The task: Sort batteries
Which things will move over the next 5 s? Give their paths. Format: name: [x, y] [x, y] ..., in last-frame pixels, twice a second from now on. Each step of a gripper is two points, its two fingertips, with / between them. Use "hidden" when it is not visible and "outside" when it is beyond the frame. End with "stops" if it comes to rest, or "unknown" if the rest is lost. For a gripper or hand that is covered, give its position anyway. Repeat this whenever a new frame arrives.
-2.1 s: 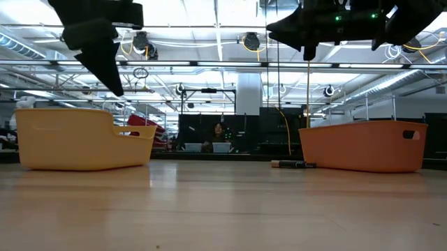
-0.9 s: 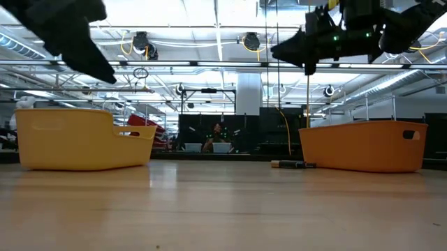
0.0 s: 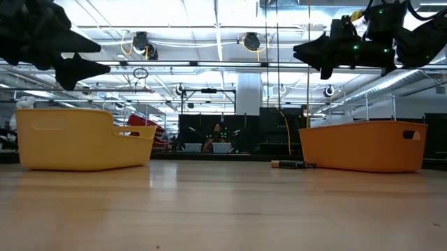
robot's left gripper: [110, 68]/[101, 48] [112, 63]/[104, 43] [116, 52]/[104, 32] [118, 64]/[110, 52] [118, 66]/[112, 53] [118, 66]/[112, 54] [118, 67]/[112, 53] [118, 69]/[115, 56] stops
robot's right gripper: [293, 49]/[293, 55] [303, 41]/[302, 46] [314, 38]/[311, 42] [318, 66]/[317, 72] [314, 103]/[315, 110] [287, 74]/[287, 81] [268, 25]/[266, 34] [260, 44]/[261, 52] [246, 93]/[247, 98] [225, 108]/[227, 112] [222, 103]/[224, 108]

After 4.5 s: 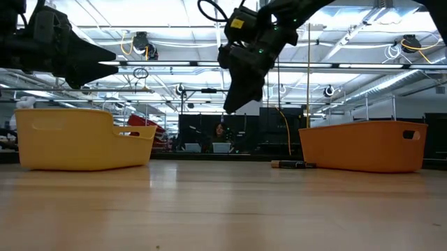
black and copper battery: [284, 164] [284, 164] [284, 164] [284, 164] [284, 164] [285, 164] [286, 165] [285, 165] [285, 165] [278, 165] [274, 154]
robot's right gripper: [224, 108]/[226, 112] [222, 103]/[224, 108] [238, 119]/[237, 120] [275, 153]/[258, 147] [295, 165]/[272, 160] [293, 162]/[268, 157] [299, 168]/[272, 165] [299, 171]/[272, 169] [289, 172]/[282, 172] [273, 172]/[271, 171] [262, 160]/[261, 160]

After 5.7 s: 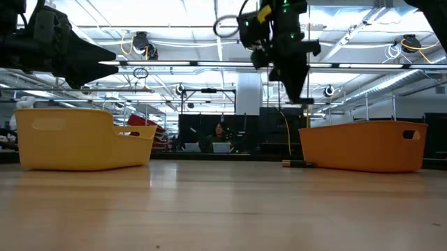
black and copper battery: [301, 101] [316, 107] [316, 107] [315, 107] [319, 106] [325, 104] hidden hidden hidden hidden hidden
robot's right gripper: [295, 105]/[295, 105] [310, 110]/[309, 111] [309, 111]/[308, 111] [309, 110]/[308, 111] [309, 110]/[308, 111] [318, 108]/[317, 109] [331, 115]/[329, 117] [280, 110]/[279, 112] [280, 146]/[277, 148] [295, 165]/[292, 166] [293, 171]/[292, 171]

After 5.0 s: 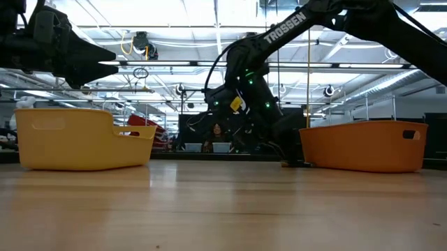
black and copper battery: [293, 164] [295, 120] hidden hidden hidden hidden hidden hidden hidden hidden hidden
robot's right gripper: [293, 171]/[292, 171] [278, 113]/[278, 113] [346, 112]/[346, 113] [339, 112]/[339, 113] [269, 119]/[265, 119] [302, 159]/[289, 158] [311, 161]/[296, 160] [315, 161]/[298, 161] [320, 162]/[301, 161] [323, 165]/[305, 165] [319, 168]/[302, 168]

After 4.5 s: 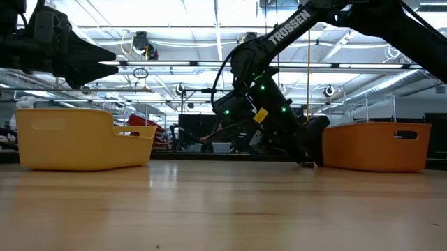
small black battery: [307, 165] [307, 165] [307, 165] [305, 163] [302, 159] [290, 147] [292, 121] hidden hidden hidden hidden
robot's right gripper: [323, 165]/[305, 165] [319, 168]/[302, 168] [314, 170]/[302, 170] [315, 170]/[304, 171] [316, 169]/[305, 171] [292, 145]/[283, 146] [284, 113]/[281, 115] [351, 118]/[348, 119] [379, 141]/[373, 140] [368, 137]/[363, 137] [289, 90]/[294, 95]

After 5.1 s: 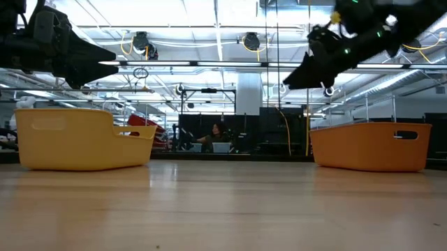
robot's right gripper: [283, 83]/[288, 89] [294, 87]/[296, 94] [294, 80]/[298, 88] [295, 94]/[299, 101] [302, 94]/[306, 100] [323, 104]/[325, 109] [341, 110]/[341, 115] [345, 94]/[344, 100] [345, 89]/[345, 96] stops

